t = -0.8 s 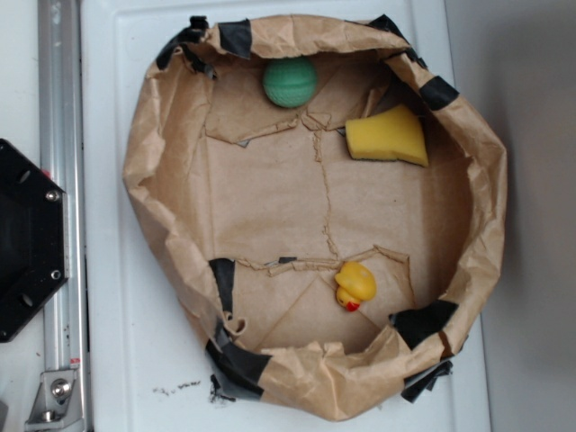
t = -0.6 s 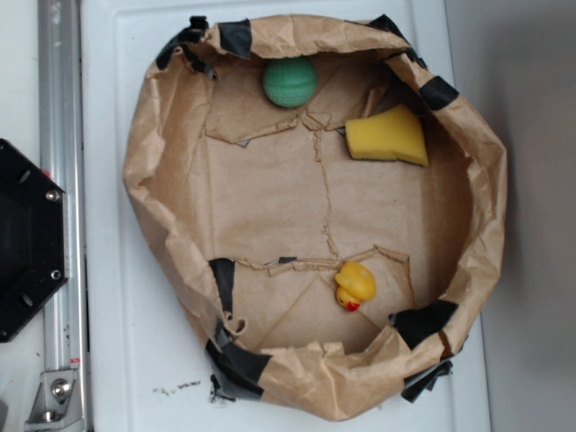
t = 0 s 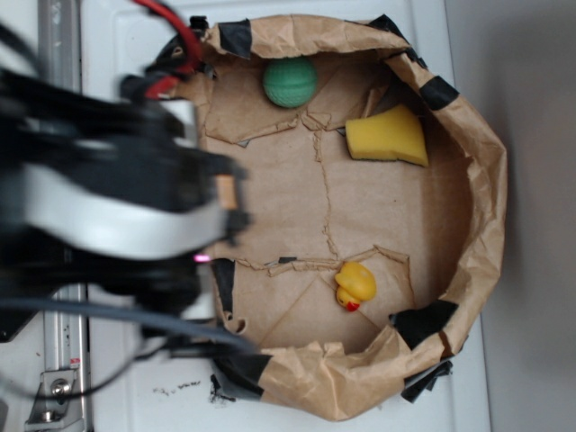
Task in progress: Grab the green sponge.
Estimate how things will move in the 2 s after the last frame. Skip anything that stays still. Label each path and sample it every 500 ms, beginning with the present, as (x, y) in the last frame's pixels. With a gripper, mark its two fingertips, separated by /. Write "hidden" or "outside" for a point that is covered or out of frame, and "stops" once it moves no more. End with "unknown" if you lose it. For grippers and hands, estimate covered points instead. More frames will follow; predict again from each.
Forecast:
black robot gripper: (187, 126)/(203, 293) (338, 93)/(336, 234) (361, 83)/(358, 197) (378, 97)/(373, 171) (367, 94)/(360, 160)

